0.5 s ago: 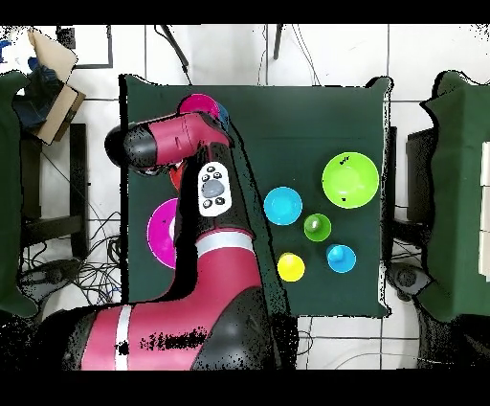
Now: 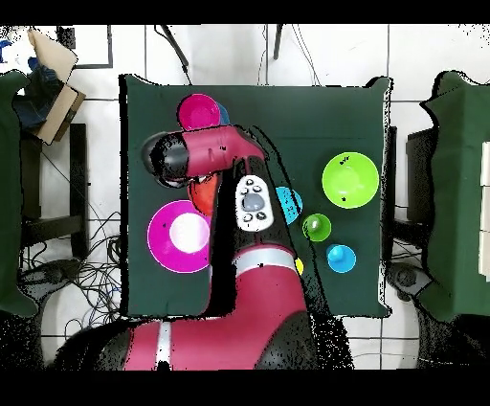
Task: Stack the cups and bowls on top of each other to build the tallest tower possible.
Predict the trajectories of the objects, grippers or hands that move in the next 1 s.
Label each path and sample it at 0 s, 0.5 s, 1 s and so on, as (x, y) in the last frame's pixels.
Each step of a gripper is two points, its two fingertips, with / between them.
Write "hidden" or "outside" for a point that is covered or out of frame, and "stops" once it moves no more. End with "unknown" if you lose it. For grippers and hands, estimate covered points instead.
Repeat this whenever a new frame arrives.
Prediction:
orange-red bowl: (214, 192) (235, 208) (237, 208)
gripper: (199, 165)/(199, 165) (227, 181)/(227, 181) (222, 179)/(222, 179)

